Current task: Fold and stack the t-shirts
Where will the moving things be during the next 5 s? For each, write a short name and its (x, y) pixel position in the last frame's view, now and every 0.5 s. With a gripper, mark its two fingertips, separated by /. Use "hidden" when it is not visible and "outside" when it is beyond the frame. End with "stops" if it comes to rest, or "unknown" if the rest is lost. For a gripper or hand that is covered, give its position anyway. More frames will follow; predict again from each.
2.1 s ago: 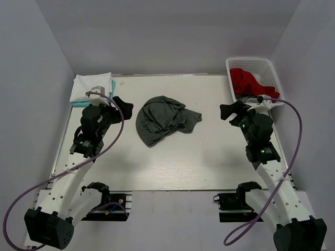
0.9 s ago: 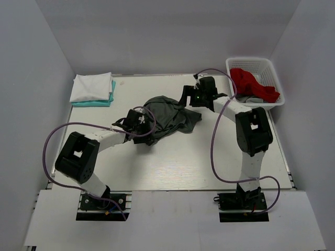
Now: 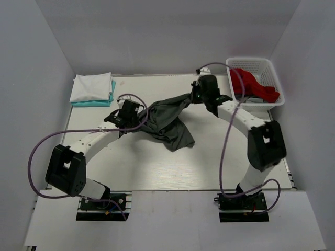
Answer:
dark green t-shirt: (165, 121) (164, 99) (167, 118) (162, 133) (161, 133) (161, 133) (161, 133) (161, 133) (161, 133) (161, 133) (163, 121)
robot's left gripper: (135, 126)/(135, 126) (109, 95)/(109, 95) (91, 92)/(91, 92) (126, 98)/(131, 95) (115, 118)/(131, 109) (112, 172)/(126, 160) (120, 173)/(125, 168) (120, 166)/(128, 159) (124, 159)/(124, 159) (122, 161)/(122, 161) (113, 114)/(113, 114)
robot's right gripper: (191, 95)/(191, 95) (229, 72)/(229, 72) (260, 84)/(260, 84) (206, 94)/(208, 94) (200, 108)/(216, 111) (204, 119)/(219, 124) (202, 120)/(217, 125) (207, 132)/(222, 138) (207, 146)/(220, 151) (209, 148)/(209, 148) (223, 114)/(223, 114)

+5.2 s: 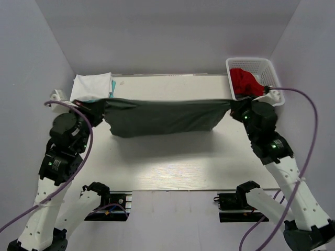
dark green t-shirt: (164, 116) (164, 119) (166, 126) (166, 135) (163, 140) (163, 140) (165, 132) (168, 119) (169, 116) stops
robot's left gripper: (103, 99)/(103, 99) (77, 72)/(77, 72) (62, 76)/(62, 76) (127, 81)/(129, 80) (122, 95)/(138, 91) (116, 122)/(132, 117) (123, 119)/(138, 115) (127, 104)/(141, 100) (125, 119)/(140, 114) (126, 131)/(141, 124) (127, 135)/(142, 128)
robot's right gripper: (234, 102)/(234, 102) (274, 85)/(274, 85) (289, 91)/(289, 91) (223, 92)/(223, 92) (208, 96)/(223, 100) (203, 124)/(218, 128) (199, 120)/(213, 124) (203, 99)/(217, 103) (173, 119)/(187, 115) (154, 160)/(164, 153) (155, 151)/(156, 151)

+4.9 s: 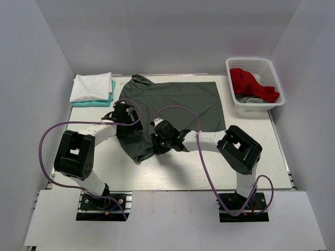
dark green t-shirt: (169, 116) (169, 118) (167, 120) (166, 120) (166, 120) (166, 120) (166, 120) (165, 122) (162, 126) (164, 125) (168, 123)
robot's left gripper: (127, 135)/(141, 129) (127, 133)/(142, 126) (127, 133)/(142, 126) (120, 132)/(136, 124) (122, 163)/(137, 155) (123, 158)/(132, 154) (130, 149)/(130, 149) (125, 155)/(125, 155) (117, 161)/(117, 161) (145, 141)/(145, 141) (135, 135)/(135, 135)
robot's right gripper: (154, 151)/(157, 150) (155, 153)/(155, 153) (169, 162)/(177, 159) (178, 146)/(194, 145) (199, 145)/(215, 147) (200, 142)/(216, 144) (201, 147)/(216, 150) (200, 143)/(215, 147) (202, 139)/(217, 144) (204, 138)/(218, 143) (205, 137)/(220, 142)

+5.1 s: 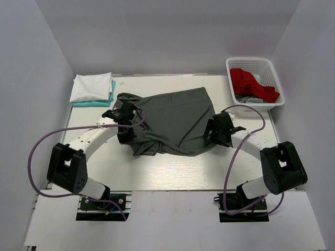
robot's left gripper: (130, 143)/(130, 143) (116, 148)/(132, 141) (124, 149)/(140, 141) (129, 150)/(145, 143) (130, 146)/(145, 138) (131, 144)/(146, 137) (131, 142)/(146, 135) (131, 141)/(146, 134) (132, 141)/(147, 134) (134, 142)/(149, 135) (131, 146)/(146, 140)
robot's right gripper: (205, 137)/(220, 142) (206, 139)/(221, 142) (164, 155)/(176, 147) (147, 160)/(158, 152) (148, 161)/(160, 152) (141, 163)/(153, 152) (139, 161)/(149, 152) (145, 155)/(146, 155) (157, 160)/(157, 160) (158, 167)/(162, 163) (151, 158)/(160, 151)

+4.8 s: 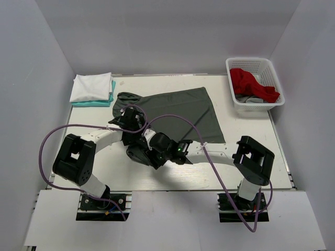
dark green t-shirt: (169, 125) (169, 125) (169, 125) (169, 125) (168, 126) (166, 127) (163, 129) (163, 129) (164, 123) (164, 114) (167, 109)
robot's left gripper: (134, 143)/(149, 137) (126, 143)/(141, 135) (119, 168)/(128, 161) (121, 159)/(131, 153) (134, 149)/(134, 149) (125, 162)/(125, 162) (121, 174)/(121, 174) (122, 174)/(122, 174) (124, 159)/(124, 159) (119, 120)/(119, 120) (92, 81)/(92, 81)
robot's right gripper: (150, 163)/(156, 157) (165, 149)/(179, 144) (176, 144)/(191, 143) (178, 143)/(193, 142) (182, 143)/(196, 143) (193, 145)/(208, 148) (204, 147)/(220, 152) (212, 146)/(226, 153) (218, 149)/(218, 149) (226, 114)/(226, 114) (248, 83)/(248, 83)

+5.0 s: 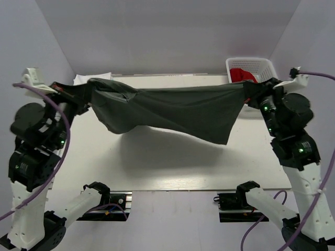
dark green t-shirt: (167, 109) (166, 118) (170, 135) (167, 142) (166, 143) (167, 139) (168, 127) (168, 121) stops
robot's left gripper: (92, 81)/(92, 81) (45, 71)/(45, 71) (117, 55)/(117, 55) (129, 98)/(143, 95) (121, 98)/(137, 92) (123, 126)/(139, 121) (128, 107)/(143, 103) (127, 95)/(142, 92) (121, 139)/(137, 131) (126, 173)/(134, 168) (130, 174)/(136, 170)
robot's right gripper: (248, 83)/(248, 83) (284, 82)/(284, 82) (235, 80)/(235, 80) (205, 101)/(219, 104) (203, 103)/(218, 106) (200, 123)/(214, 126) (200, 107)/(214, 111) (201, 99)/(216, 102) (199, 120)/(214, 122) (216, 123)/(231, 130) (216, 129)/(231, 136)

